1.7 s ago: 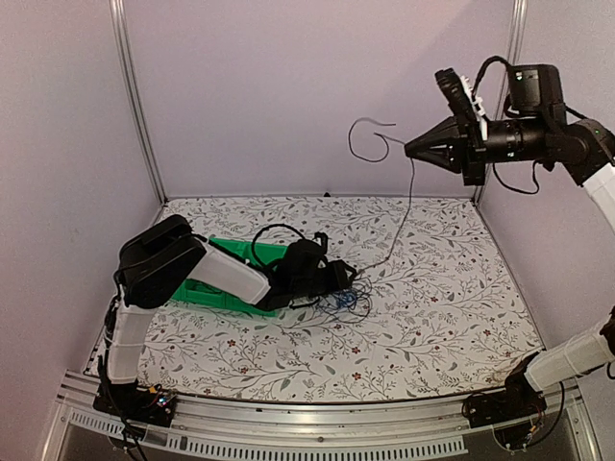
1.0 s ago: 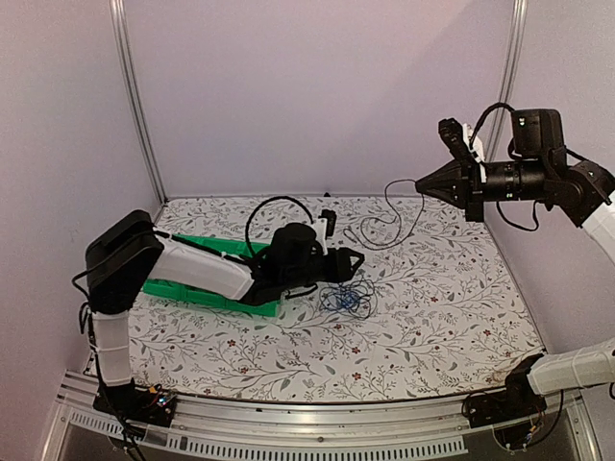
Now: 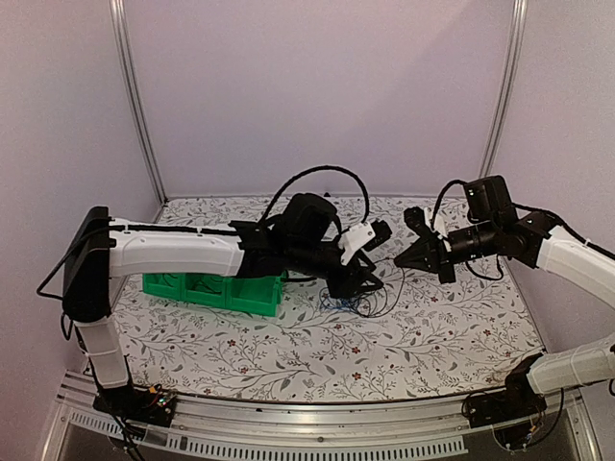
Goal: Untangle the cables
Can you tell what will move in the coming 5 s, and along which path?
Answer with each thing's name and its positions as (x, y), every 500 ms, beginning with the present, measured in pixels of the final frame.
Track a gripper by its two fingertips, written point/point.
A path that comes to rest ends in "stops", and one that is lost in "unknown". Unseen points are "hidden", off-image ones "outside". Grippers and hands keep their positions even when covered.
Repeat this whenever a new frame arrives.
black cable: (378, 290) (362, 274) (303, 259) (219, 247) (212, 263) (209, 272) (211, 274) (211, 274) (211, 274) hidden hidden
robot's left gripper: (375, 271)/(382, 287) (372, 276)/(372, 276) (287, 222)/(287, 222) (211, 223)/(211, 223) (201, 250)/(201, 250) (212, 267)/(213, 267) (195, 252)/(212, 254) (248, 227)/(271, 233) (276, 252)/(308, 261) (298, 253)/(327, 261) (307, 261)/(336, 271)
robot's right gripper: (396, 262)/(396, 262) (396, 273)/(396, 258) (396, 278)/(397, 261) (395, 280)/(397, 264) (394, 283)/(396, 267) (394, 285)/(396, 269) (393, 289)/(395, 273) (388, 288)/(391, 277) (367, 273)/(372, 265) (367, 276)/(372, 270) (366, 280)/(368, 278)

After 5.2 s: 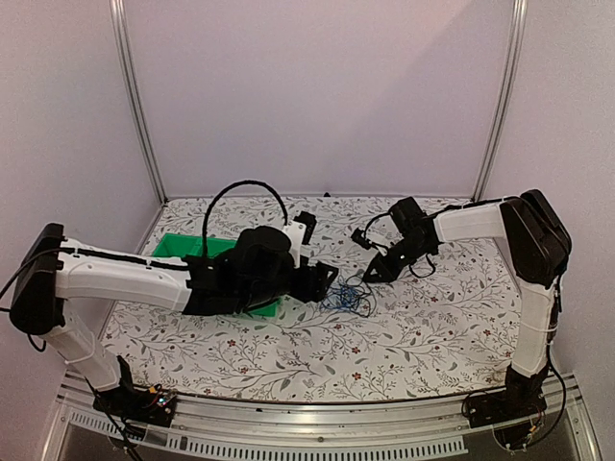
black cable: (350, 295) (350, 295) (350, 295) (350, 295) (350, 295) (350, 295) (356, 280) (377, 244) (443, 175) (439, 152) (504, 122)
black cable: (348, 296) (348, 296) (348, 296) (348, 296) (348, 296) (348, 296) (351, 295) (361, 292) (381, 287) (379, 289) (379, 291)
blue cable: (344, 299) (344, 299) (346, 300) (346, 300) (346, 300) (346, 300) (346, 298) (353, 300) (366, 302) (361, 307) (360, 307)
robot's left gripper: (309, 263)/(338, 273) (316, 269)/(346, 279) (328, 265)/(359, 271) (323, 272)/(353, 277) (322, 272)/(353, 277) (323, 271)/(354, 276) (346, 256)/(375, 258) (365, 260)/(378, 261) (367, 280)/(378, 281) (362, 288)/(371, 288) (358, 289)/(373, 292)
robot's right gripper: (365, 279)/(367, 277) (368, 269)/(368, 269) (362, 261)/(367, 254) (358, 266)/(363, 261) (359, 273)/(363, 269) (363, 272)/(363, 272) (371, 223)/(371, 223) (405, 120)/(405, 120) outside outside outside

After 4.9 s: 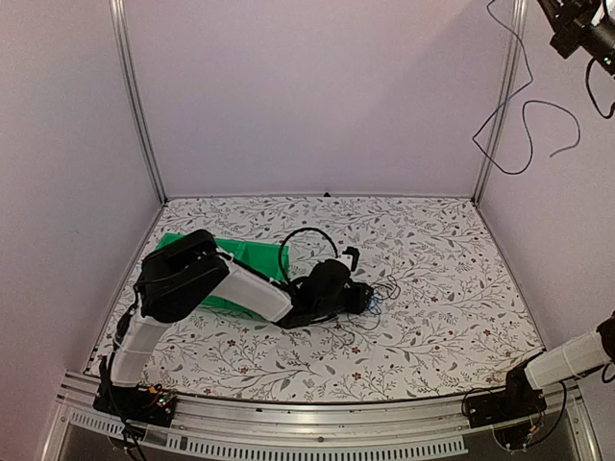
black cable: (519, 112) (415, 178) (408, 233) (400, 235) (402, 235) (404, 235) (400, 238) (399, 237) (391, 237) (309, 221) (227, 206)
robot's left gripper: (360, 290)/(372, 292) (357, 259)/(380, 264) (340, 243)/(363, 252) (351, 238)/(373, 254) (372, 227)/(390, 242) (382, 231)/(394, 245) (372, 235)/(386, 253) (362, 232)/(379, 255) (388, 250)/(388, 251) (364, 182)/(364, 182) (239, 162)/(239, 162)
robot's right gripper: outside (450, 103)/(450, 103) (437, 129)/(437, 129) (433, 138)/(433, 138) (435, 134)/(435, 134) (436, 131)/(436, 131) (436, 131)/(436, 131) (436, 132)/(436, 132) (437, 132)/(437, 132) (438, 200)/(439, 199) (422, 234)/(425, 228)

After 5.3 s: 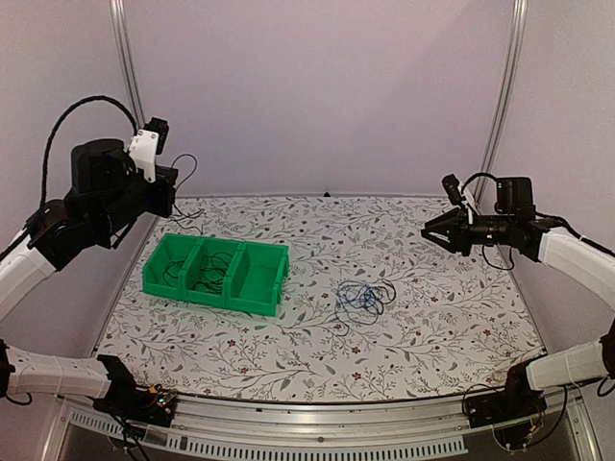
black cable: (184, 198) (166, 224) (163, 242) (165, 256) (170, 264) (174, 266) (174, 266) hidden hidden hidden hidden
robot's left gripper: (178, 174)/(178, 174) (146, 208)/(146, 208) (148, 219)/(148, 219) (168, 249)/(168, 249) (156, 246)/(172, 245) (225, 215)/(242, 219) (335, 289)/(351, 301) (341, 291)/(358, 301) (359, 276)/(376, 284) (363, 276)/(380, 283) (368, 264)/(384, 270)
robot's right gripper: (423, 233)/(426, 227) (423, 233)/(426, 226) (422, 236)/(426, 229) (421, 239)/(425, 232) (421, 242)/(424, 235) (410, 260)/(413, 254) (398, 279)/(401, 273) (394, 288)/(397, 284) (392, 287)/(393, 286) (394, 268)/(394, 268) (393, 271)/(393, 271)

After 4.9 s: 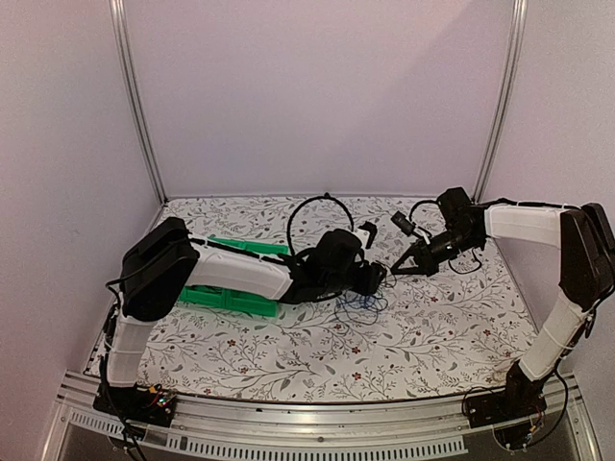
black cable: (377, 283) (377, 281) (377, 281) (377, 281) (380, 279) (375, 275) (375, 231) (382, 183) (383, 195) (387, 172) (346, 146)
blue cable: (360, 303) (360, 303) (360, 303) (361, 303) (362, 303) (361, 302) (360, 294) (380, 267) (366, 286) (373, 293) (363, 302)
robot's left gripper: (367, 267)/(384, 272) (371, 245)/(386, 251) (337, 255)/(356, 260) (377, 263)/(391, 259) (392, 261)/(397, 257) (382, 256)/(382, 256) (391, 189)/(391, 189) (388, 135)/(388, 135) (402, 152)/(402, 152) (410, 107)/(410, 107) (357, 65)/(357, 65)
robot's right gripper: (393, 271)/(393, 271) (392, 273)/(392, 273) (393, 271)/(393, 271) (395, 269)/(395, 269) (397, 267)/(397, 267) (394, 269)/(396, 264) (393, 269)/(395, 263) (399, 263)/(398, 247) (383, 250)/(380, 230) (366, 267)/(365, 264) (391, 265)/(392, 265)

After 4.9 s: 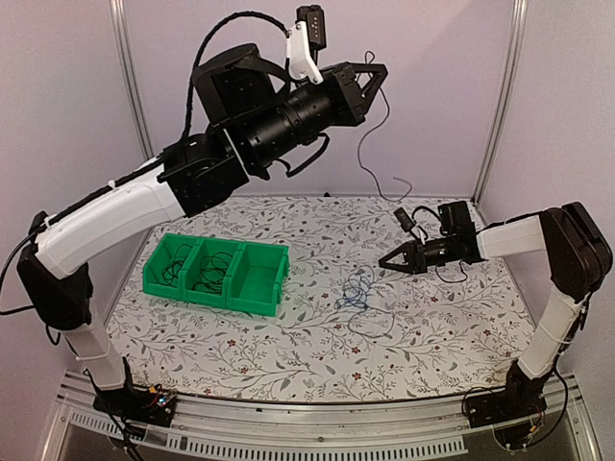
black cable: (377, 137) (274, 173) (255, 208) (232, 228) (211, 248) (211, 267) (210, 274) (210, 274) hidden hidden hidden
robot's left gripper: (384, 72)/(384, 72) (312, 109)/(312, 109) (247, 166)/(247, 166) (211, 196)/(211, 196) (223, 221)/(223, 221) (232, 248)/(232, 248) (218, 262)/(233, 260) (235, 235)/(252, 235) (307, 253)/(327, 261) (314, 261)/(334, 269) (328, 253)/(352, 263)
robot's right gripper: (381, 264)/(381, 263) (394, 261)/(396, 261) (395, 259)/(398, 258) (396, 260)/(399, 259) (396, 259)/(399, 258) (396, 261)/(398, 260) (395, 261)/(398, 260) (398, 264)/(402, 263) (387, 278)/(391, 274) (380, 293)/(380, 293) (388, 258)/(388, 258)

